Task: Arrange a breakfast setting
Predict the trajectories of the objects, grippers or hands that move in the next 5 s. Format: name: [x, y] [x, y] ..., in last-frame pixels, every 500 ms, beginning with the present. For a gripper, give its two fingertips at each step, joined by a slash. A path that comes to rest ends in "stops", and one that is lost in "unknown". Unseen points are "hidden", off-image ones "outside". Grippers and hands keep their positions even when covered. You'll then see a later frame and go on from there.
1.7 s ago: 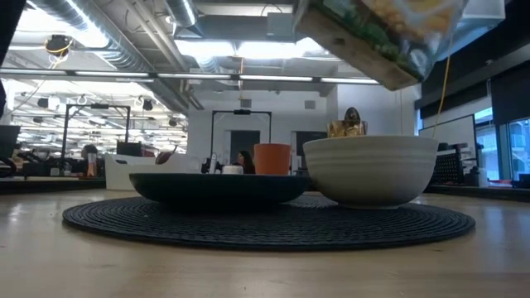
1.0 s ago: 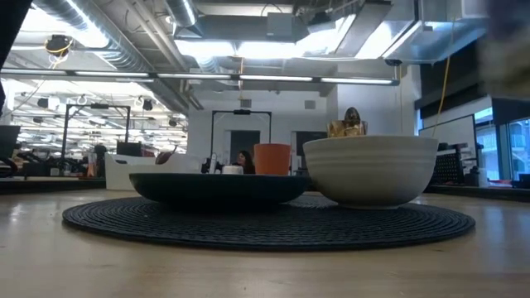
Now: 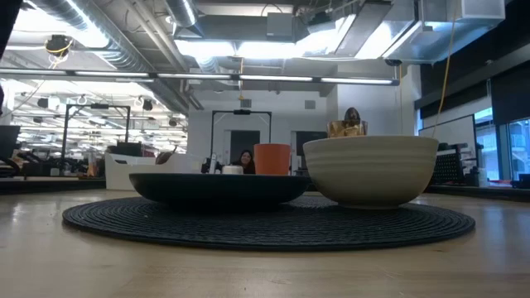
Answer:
robot's left gripper: outside outside outside [289, 4]/outside [201, 95]/[209, 93] [151, 63]/[156, 58] outside outside outside outside outside
robot's right gripper: outside outside outside outside outside [342, 41]/[352, 53] [329, 39]/[337, 53] [336, 46]/[342, 57] [341, 50]/[346, 60] stops

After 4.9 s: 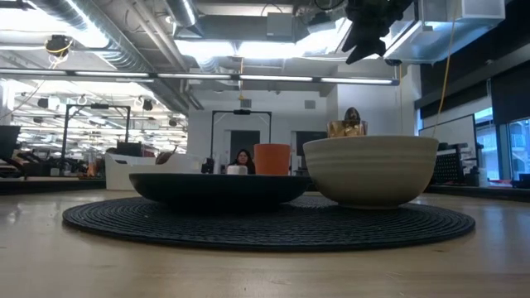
bagel half: hidden hidden hidden hidden hidden [213, 62] [211, 115] [199, 166] hidden hidden hidden
robot's left gripper: outside outside outside outside outside outside [192, 117]/[192, 116] [173, 163]/[174, 161] [136, 180]/[144, 171] [176, 105]/[187, 96] [173, 142]/[182, 139]
robot's right gripper: [343, 51]/[348, 62] [343, 51]/[348, 62] [343, 51]/[348, 62] [342, 51]/[347, 61] [342, 51]/[348, 62] [345, 53]/[351, 64] [353, 58]/[361, 69] [358, 60]/[367, 72] [364, 61]/[373, 72] [367, 59]/[376, 70] [363, 57]/[374, 68]

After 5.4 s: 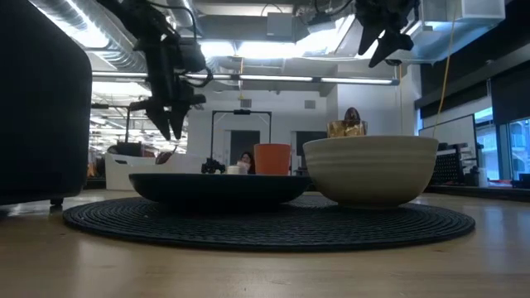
red pear: [164, 161] [164, 161] [164, 162] [161, 163] [160, 163] [159, 158] [177, 124] [205, 83] [230, 51] [253, 53] [267, 87]
robot's left gripper: [171, 140]/[179, 139] [172, 142]/[181, 142] [173, 152]/[181, 152] [168, 153]/[176, 155] [166, 152]/[170, 153] [165, 151]/[166, 151] [167, 113]/[168, 113] [207, 59]/[207, 59] [223, 30]/[223, 29] [253, 28]/[253, 28] [271, 51]/[271, 51]
robot's right gripper: [360, 55]/[370, 65] [361, 55]/[372, 66] [360, 54]/[370, 65] [361, 55]/[371, 65] [361, 55]/[371, 65] [362, 55]/[371, 65] [356, 55]/[365, 65] [350, 51]/[360, 62] stops

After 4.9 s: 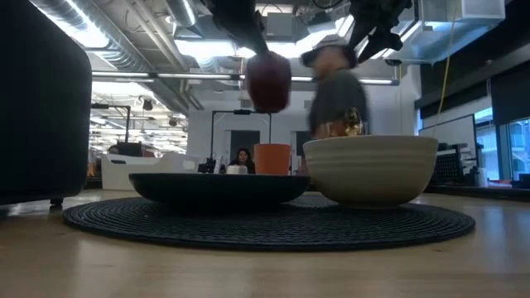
red pear: [268, 82] [264, 109] [260, 136] [259, 154] [263, 159] stops
robot's left gripper: [266, 55]/[266, 54] [266, 59]/[265, 58] [258, 110]/[258, 110] [274, 113]/[272, 109] [272, 90]/[275, 88] [268, 113]/[274, 111] [286, 77]/[292, 73] [258, 49]/[263, 45] [248, 55]/[253, 52] [252, 51]/[258, 47] [244, 54]/[250, 51]
robot's right gripper: [349, 50]/[359, 61] [357, 53]/[365, 64] [364, 56]/[372, 67] [370, 57]/[377, 67] [377, 45]/[385, 56] [386, 35]/[397, 46] [345, 66]/[357, 73] [347, 108]/[358, 108] [352, 113]/[357, 113] [351, 116]/[351, 116] [353, 112]/[353, 112]

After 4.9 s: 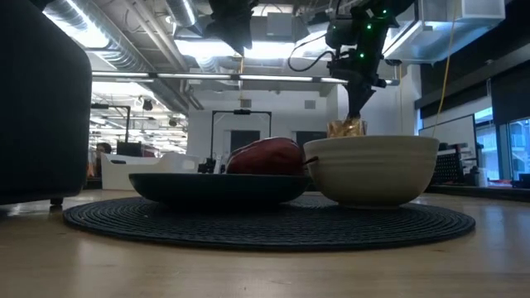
spoon with wooden handle: [350, 144] [350, 119] [327, 61] [305, 2] hidden [291, 12] [282, 3] [264, 34] [243, 71] [184, 136] [166, 172]
robot's left gripper: [245, 54]/[251, 50] [246, 54]/[251, 50] [264, 41]/[269, 36] outside outside outside outside [300, 13]/[300, 13] [268, 72]/[268, 72] [207, 141]/[207, 141] [187, 176]/[188, 176]
robot's right gripper: [352, 115]/[352, 115] [359, 96]/[359, 96] [363, 41]/[363, 41] outside outside outside outside outside outside outside outside/[357, 1]

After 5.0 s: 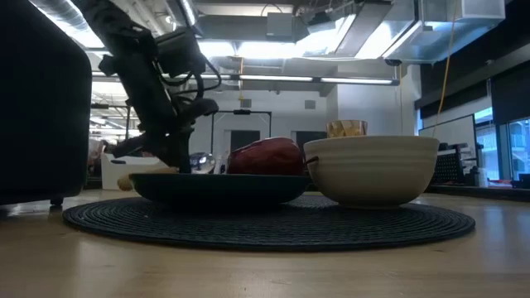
spoon with wooden handle: [166, 172] [157, 181] [149, 191] [142, 198] stops
orange cup: hidden hidden hidden hidden hidden hidden hidden hidden hidden [269, 166] [265, 155]
robot's left gripper: [187, 176]/[188, 176] [177, 188]/[179, 187] [172, 193]/[176, 191] [165, 193]/[184, 186] [181, 127]/[194, 115] [227, 48]/[232, 33] [249, 70]/[255, 58] [258, 123]/[268, 118] [259, 149]/[268, 146] [261, 154]/[263, 154] [259, 132]/[259, 132]
robot's right gripper: outside/[357, 1] outside outside outside [321, 21]/[325, 28] [317, 70]/[322, 73] [314, 94]/[323, 98] [335, 102]/[347, 103] [345, 87]/[357, 88] [356, 62]/[368, 64] [357, 60]/[368, 63]

